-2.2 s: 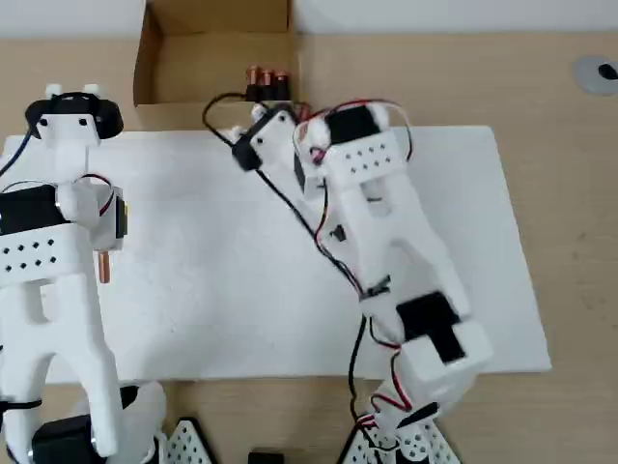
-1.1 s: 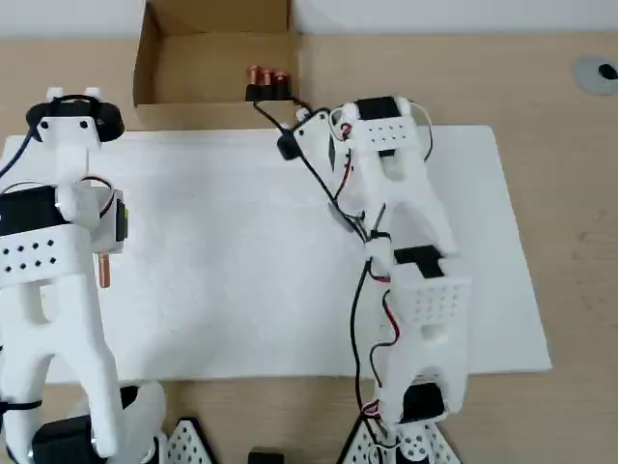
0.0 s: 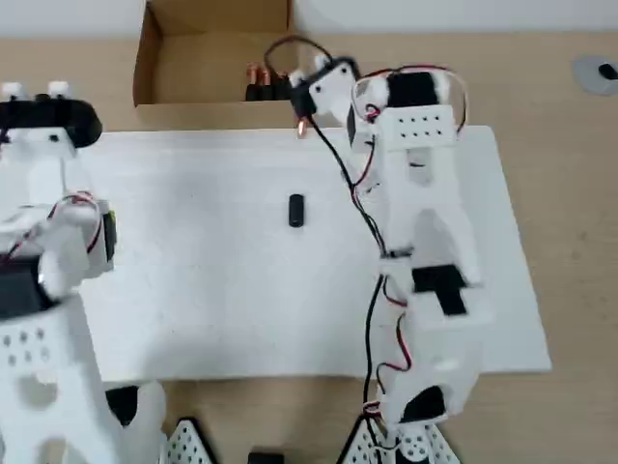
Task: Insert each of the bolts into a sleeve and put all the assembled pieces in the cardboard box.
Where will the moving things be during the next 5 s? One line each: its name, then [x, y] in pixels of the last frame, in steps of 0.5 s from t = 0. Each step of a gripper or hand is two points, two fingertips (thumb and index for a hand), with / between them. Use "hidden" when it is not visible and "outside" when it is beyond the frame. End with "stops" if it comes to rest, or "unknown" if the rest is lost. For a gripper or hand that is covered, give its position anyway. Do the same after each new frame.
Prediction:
black sleeve: [296, 210] [279, 210] [280, 211] [283, 211] [286, 212] [278, 201] hidden hidden hidden [230, 206] [230, 206]
copper bolt: hidden hidden [97, 272] [97, 272] [97, 272] [96, 273] [85, 261] [99, 236] [135, 208] [171, 180] [183, 174]
left gripper: [77, 217]/[93, 215] [80, 233]/[96, 230] [82, 242]/[98, 239] [82, 243]/[99, 240] [82, 243]/[99, 240] [81, 244]/[98, 241] [65, 236]/[87, 230] [74, 215]/[99, 206] [106, 190]/[132, 180] [138, 165]/[164, 153] [150, 158]/[176, 147]
right gripper: [370, 186]/[394, 172] [308, 189]/[333, 181] [270, 206]/[296, 198] [269, 209]/[292, 202] [275, 211]/[294, 205] [268, 200]/[286, 194] [238, 174]/[257, 167] [219, 173]/[240, 163] [216, 189]/[239, 176] [212, 206]/[237, 190] [212, 211]/[237, 193]

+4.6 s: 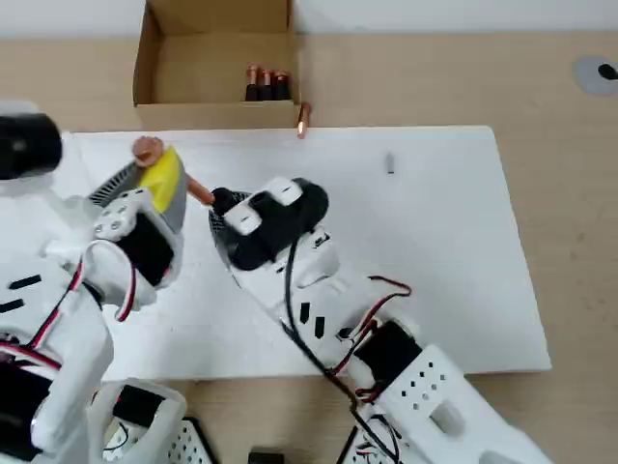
black sleeve: [230, 206] [231, 206] [231, 207] [232, 207] [235, 207] hidden hidden hidden [210, 229] stops
copper bolt: [179, 175] [184, 174] [189, 174] [195, 172] [205, 173] [209, 177] [207, 180] [208, 192] [194, 195] [187, 191] [197, 203]
left gripper: [145, 160]/[171, 148] [151, 158]/[177, 147] [158, 157]/[184, 146] [166, 154]/[192, 144] [180, 156]/[205, 146] [187, 159]/[212, 152] [189, 160]/[215, 156] [194, 171]/[224, 169] [167, 166]/[198, 163] [154, 161]/[179, 157] [171, 165]/[183, 165]
right gripper: [211, 210]/[237, 192] [212, 211]/[237, 193] [212, 212]/[237, 194] [212, 212]/[238, 194] [216, 211]/[241, 193] [216, 213]/[238, 195] [212, 217]/[232, 200] [207, 223]/[229, 205] [197, 227]/[220, 207] stops

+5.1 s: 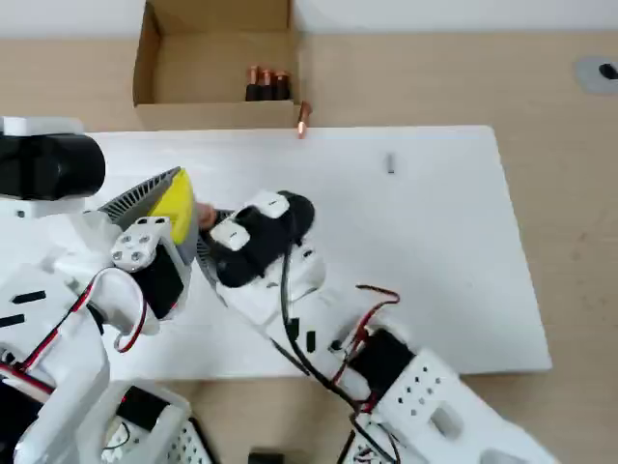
black sleeve: [209, 228] [210, 229] hidden hidden hidden [216, 86] [224, 87] [232, 88] [240, 90] stops
copper bolt: [207, 221] [208, 221] hidden hidden hidden [219, 80] [226, 82] [234, 83] [241, 85] stops
left gripper: [178, 168]/[184, 169] [173, 168]/[180, 169] [75, 159]/[83, 159] [55, 169]/[62, 169] [70, 183]/[78, 182] [90, 185]/[106, 179] [151, 166]/[171, 164] [218, 145]/[242, 148] [286, 124]/[313, 132] [293, 122]/[321, 132] [291, 121]/[314, 130]
right gripper: [194, 230]/[217, 210] [198, 223]/[221, 203] [228, 112]/[249, 101] [240, 33]/[260, 26] [241, 58]/[265, 52] [247, 59]/[275, 52] [310, 62]/[337, 58] [382, 67]/[408, 67] [454, 72]/[478, 75] [461, 77]/[485, 80] [461, 79]/[485, 82]

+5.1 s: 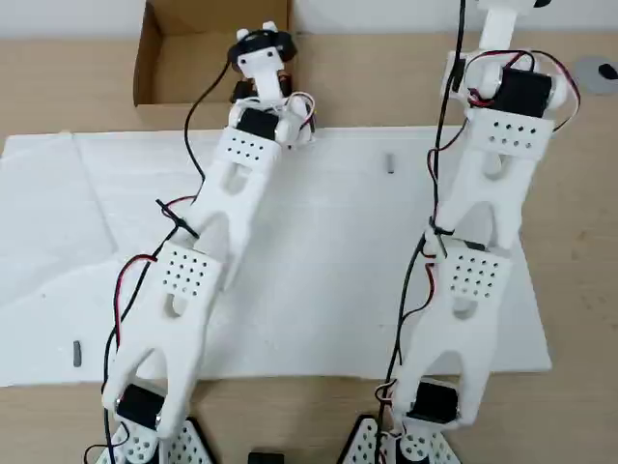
copper bolt: hidden hidden hidden [303, 119] hidden [283, 127] [210, 170] hidden hidden [132, 235] [130, 235]
left gripper: [291, 121]/[313, 130] [294, 122]/[317, 130] [296, 120]/[314, 126] [297, 119]/[311, 122] [293, 110]/[307, 113] [275, 119]/[291, 122] [203, 160]/[218, 162] [168, 173]/[182, 175] [151, 183]/[169, 185] [124, 219]/[145, 220] [104, 209]/[125, 203]
right gripper: [461, 79]/[485, 82] [461, 79]/[485, 82] [461, 78]/[485, 81] [461, 77]/[485, 80] [461, 77]/[485, 80] [465, 71]/[490, 74] [434, 87]/[459, 89] [412, 124]/[437, 125] [412, 170]/[436, 171] [433, 147]/[457, 148] [380, 174]/[405, 169]

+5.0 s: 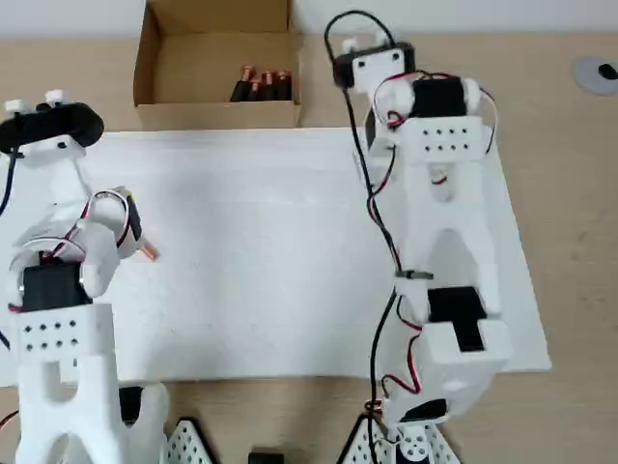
left gripper: [104, 209]/[125, 203] [97, 226]/[118, 218] [58, 250]/[77, 243] [70, 250]/[86, 244] [83, 249]/[95, 246] [88, 251]/[104, 249] [102, 259]/[118, 257] [118, 258]/[133, 256] [124, 255]/[138, 253] stops
right gripper: [380, 174]/[405, 169] [378, 252]/[399, 242] [315, 270]/[337, 252] [284, 286]/[304, 266] [253, 303]/[271, 279] [258, 303]/[276, 280] [284, 297]/[304, 277] [295, 301]/[314, 283] [295, 305]/[313, 288] stops

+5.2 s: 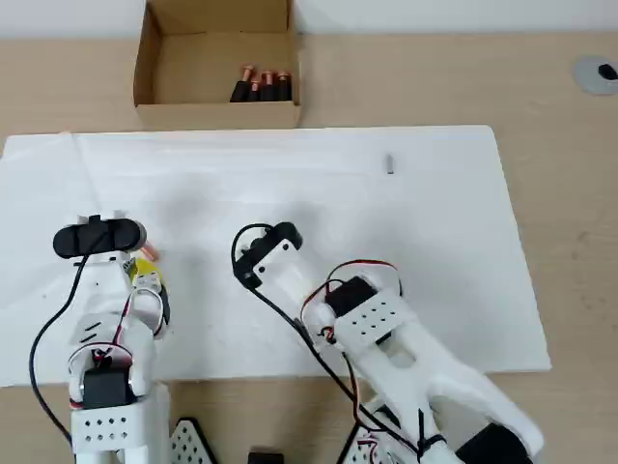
black sleeve: hidden hidden hidden hidden [281, 169] [273, 196] [255, 228] [229, 259] [212, 279] [205, 288] [214, 276]
human hand: outside outside outside [286, 390]/[310, 381] [270, 213]/[299, 206] [281, 122]/[316, 115] [293, 80]/[331, 73] outside outside outside outside

